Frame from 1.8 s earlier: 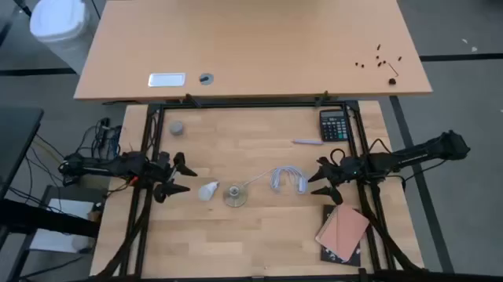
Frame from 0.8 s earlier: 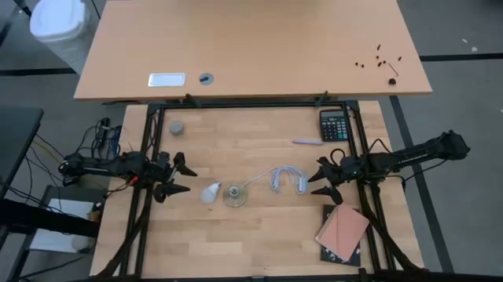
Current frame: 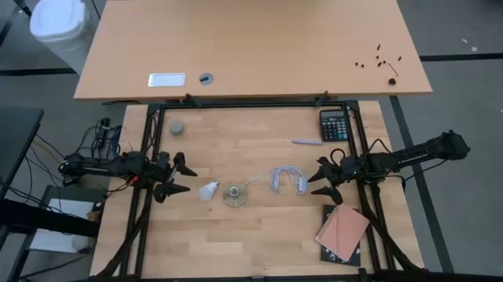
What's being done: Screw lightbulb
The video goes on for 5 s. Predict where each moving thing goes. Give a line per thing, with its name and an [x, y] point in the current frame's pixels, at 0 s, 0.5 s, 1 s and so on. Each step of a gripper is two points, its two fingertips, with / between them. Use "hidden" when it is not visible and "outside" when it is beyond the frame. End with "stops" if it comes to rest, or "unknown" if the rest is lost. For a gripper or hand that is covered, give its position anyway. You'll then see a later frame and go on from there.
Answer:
robot's left gripper: [197, 176]/[190, 190] [197, 176]/[190, 190] [197, 176]/[190, 190] [197, 175]/[189, 189] [188, 167]/[177, 178] [188, 164]/[177, 174] [188, 164]/[177, 175] [188, 158]/[178, 169] [199, 160]/[195, 175] [197, 168]/[192, 183] [193, 181]/[187, 197]
robot's right gripper: [311, 193]/[308, 182] [311, 193]/[308, 182] [311, 193]/[308, 182] [311, 193]/[308, 182] [310, 190]/[307, 179] [308, 188]/[305, 175] [306, 174]/[303, 162] [306, 168]/[304, 158] [280, 172]/[280, 158] [247, 178]/[246, 163] [227, 183]/[226, 168]

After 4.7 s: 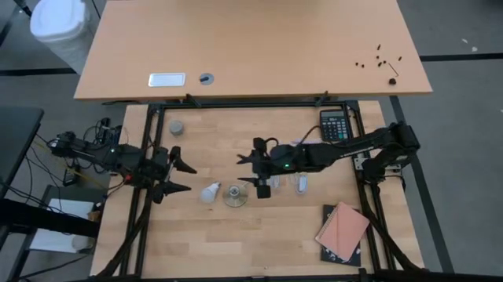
robot's left gripper: [196, 173]/[190, 189] [192, 183]/[187, 199] [189, 194]/[182, 212] [183, 200]/[172, 219] [197, 194]/[198, 209] [205, 196]/[209, 210] [205, 184]/[212, 197] [206, 183]/[213, 195] [204, 180]/[213, 194] [206, 178]/[214, 191] [207, 177]/[214, 189]
robot's right gripper: [237, 179]/[237, 165] [223, 185]/[222, 170] [217, 189]/[214, 175] [214, 188]/[211, 174] [233, 178]/[232, 164] [252, 186]/[253, 172] [263, 183]/[266, 170] [262, 180]/[265, 167] [260, 179]/[263, 166] [258, 185]/[261, 172] [259, 187]/[262, 174]

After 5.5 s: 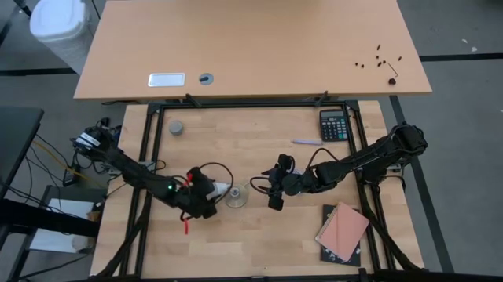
white light bulb: [219, 189] [217, 186] [222, 190] [229, 190] [230, 188] [231, 187] [233, 186] [233, 188] [233, 187] [237, 190] [238, 191]
robot's left gripper: [216, 182]/[222, 195] [214, 177]/[218, 192] [220, 179]/[221, 195] [230, 182]/[229, 198] [231, 178]/[230, 194] [234, 178]/[233, 194] [238, 174]/[237, 190] [237, 179]/[236, 195] [235, 177]/[234, 193] [237, 181]/[234, 196] [237, 183]/[235, 198]
robot's right gripper: [259, 187]/[262, 174] [258, 188]/[262, 175] [258, 193]/[261, 180] [250, 194]/[253, 182] [241, 190]/[244, 178] [240, 187]/[245, 176] [241, 187]/[244, 176] [240, 188]/[243, 176] [240, 190]/[242, 177] stops

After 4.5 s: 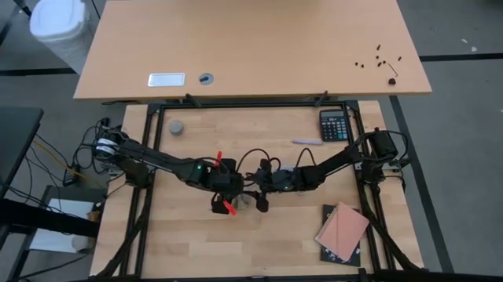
robot's left gripper: [237, 181]/[234, 196] [237, 183]/[235, 198] [240, 185]/[237, 200] [242, 187]/[238, 202] [242, 186]/[239, 202] [243, 188]/[239, 203] [242, 186]/[239, 201] [242, 184]/[239, 201] [244, 181]/[240, 199] [241, 183]/[238, 202] [218, 177]/[217, 195]
robot's right gripper: [242, 192]/[244, 180] [243, 193]/[244, 180] [245, 185]/[248, 173] [253, 204]/[254, 191] [246, 220]/[246, 207] [242, 213]/[242, 200] [242, 211]/[241, 198] stops

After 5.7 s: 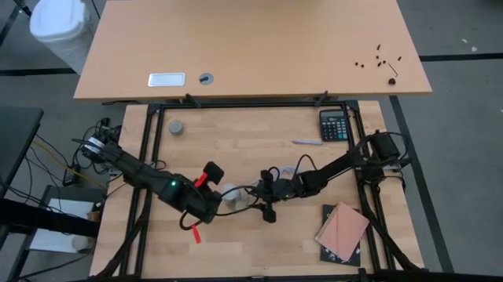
robot's left gripper: [221, 176]/[212, 189] [215, 178]/[210, 194] [202, 173]/[202, 190] [195, 178]/[197, 195] [189, 181]/[193, 197] [194, 184]/[198, 200] [205, 184]/[209, 197] [211, 188]/[212, 195] [218, 188]/[219, 195] [224, 189]/[225, 196] [225, 189]/[226, 196]
robot's right gripper: [248, 206]/[248, 194] [257, 198]/[258, 185] [259, 196]/[260, 183] [258, 193]/[259, 180] [251, 190]/[252, 176] [245, 187]/[246, 173] stops

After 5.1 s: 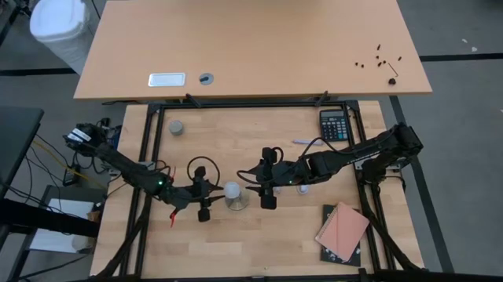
robot's left gripper: [225, 189]/[226, 196] [226, 188]/[227, 194] [224, 192]/[224, 198] [225, 195]/[226, 206] [218, 189]/[220, 199] [223, 190]/[225, 201] [228, 190]/[232, 201] [232, 190]/[236, 202] [235, 186]/[239, 198] stops
robot's right gripper: [246, 188]/[247, 173] [246, 188]/[247, 173] [248, 189]/[249, 175] [251, 193]/[252, 178] [250, 192]/[251, 177] [249, 190]/[250, 176] [249, 191]/[250, 176] [248, 190]/[248, 175] [250, 193]/[249, 178] [242, 191]/[240, 175] [237, 196]/[236, 179]

